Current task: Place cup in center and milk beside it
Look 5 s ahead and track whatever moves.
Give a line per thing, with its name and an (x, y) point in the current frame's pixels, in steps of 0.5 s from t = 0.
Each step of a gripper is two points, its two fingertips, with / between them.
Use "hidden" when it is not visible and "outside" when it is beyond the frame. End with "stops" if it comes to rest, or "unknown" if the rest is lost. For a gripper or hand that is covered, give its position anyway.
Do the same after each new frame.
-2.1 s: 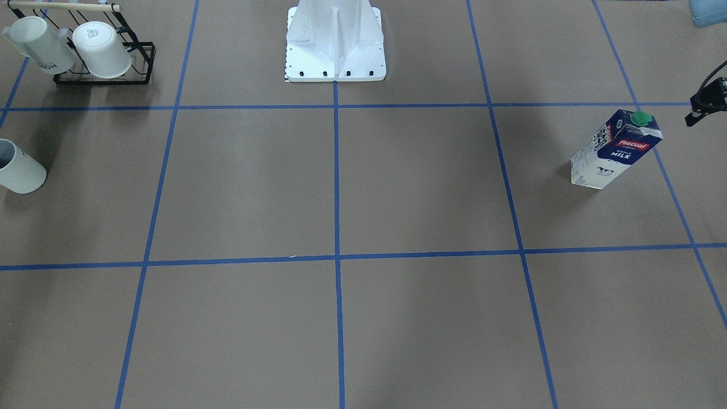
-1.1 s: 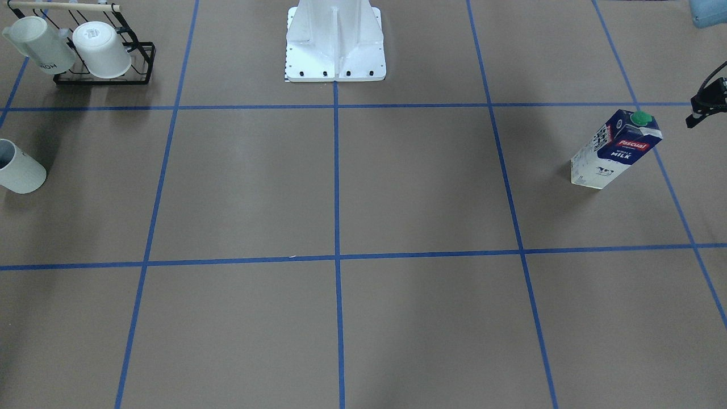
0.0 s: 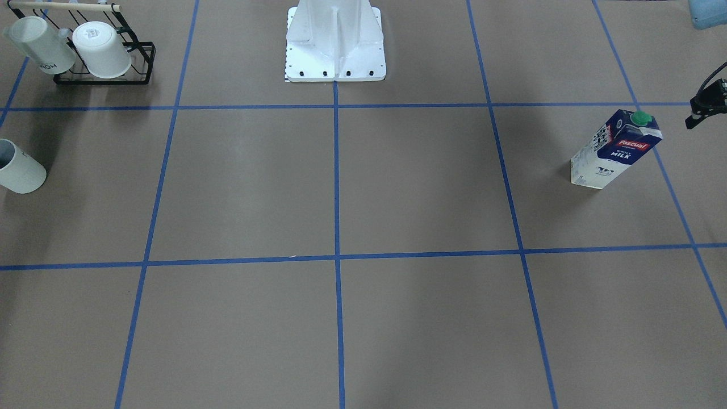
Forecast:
white mug: (16, 166) (16, 166) (16, 166) (17, 167) (19, 168) (37, 174) (88, 190) (188, 197) (280, 203) (308, 215) (327, 223)
robot's right gripper: outside outside outside (2, 160)/outside outside outside (31, 185)/(29, 185) (188, 192)/(186, 192) (262, 198)/(260, 198) (294, 214)/(292, 214) (313, 220)/(311, 220)

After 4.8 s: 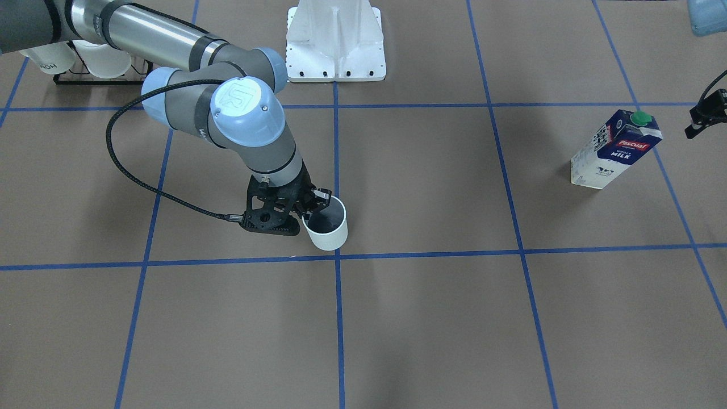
robot's left gripper: outside/(689, 136) outside/(689, 137) outside/(690, 138) outside/(688, 140) (701, 146)/(662, 153) (689, 131)/(659, 146) (673, 127)/(662, 152) (669, 118)/(662, 145) (653, 117)/(647, 145) (649, 117)/(643, 145) (641, 117)/(635, 146)
robot's right gripper: (308, 218)/(306, 218) (320, 221)/(318, 221) (323, 223)/(315, 222) (341, 216)/(303, 214) (300, 208)/(255, 207) (274, 206)/(230, 204) (265, 199)/(220, 198) (252, 196)/(208, 194) (229, 192)/(185, 191) (224, 190)/(180, 189) (222, 190)/(178, 188)

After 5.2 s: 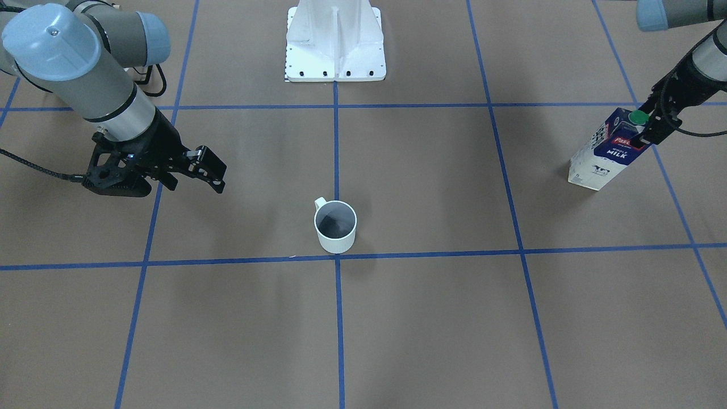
blue and white milk carton: (611, 149) (610, 148) (576, 168) (538, 190) (489, 211) (423, 232) (391, 240) (393, 236) stops
robot's left gripper: (640, 118)/(633, 146) (636, 119)/(630, 146) (625, 130)/(621, 149) (591, 156)/(587, 179) (503, 188)/(499, 217) (432, 213)/(429, 245) (396, 216)/(391, 247) (401, 209)/(397, 238) (405, 193)/(397, 236) (424, 168)/(415, 211) (512, 164)/(480, 188)
robot's right gripper: (221, 190)/(178, 188) (221, 190)/(177, 188) (217, 192)/(173, 190) (174, 192)/(130, 189) (54, 183)/(7, 182) (5, 171)/outside (1, 170)/outside (1, 171)/outside (2, 171)/outside (2, 172)/outside outside

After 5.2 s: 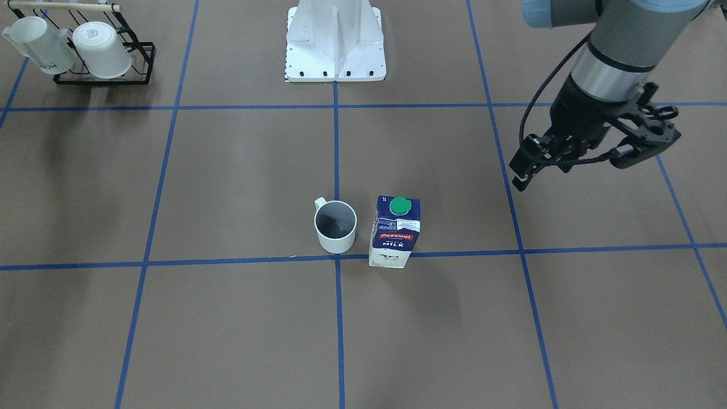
robot's left gripper: (561, 171)/(519, 187) (695, 180)/(636, 176) outside/(686, 135) (717, 129)/(669, 118) (714, 129)/(669, 116) (717, 136)/(670, 123) (706, 140)/(660, 131) (712, 144)/(665, 139) (709, 146)/(662, 146) stops

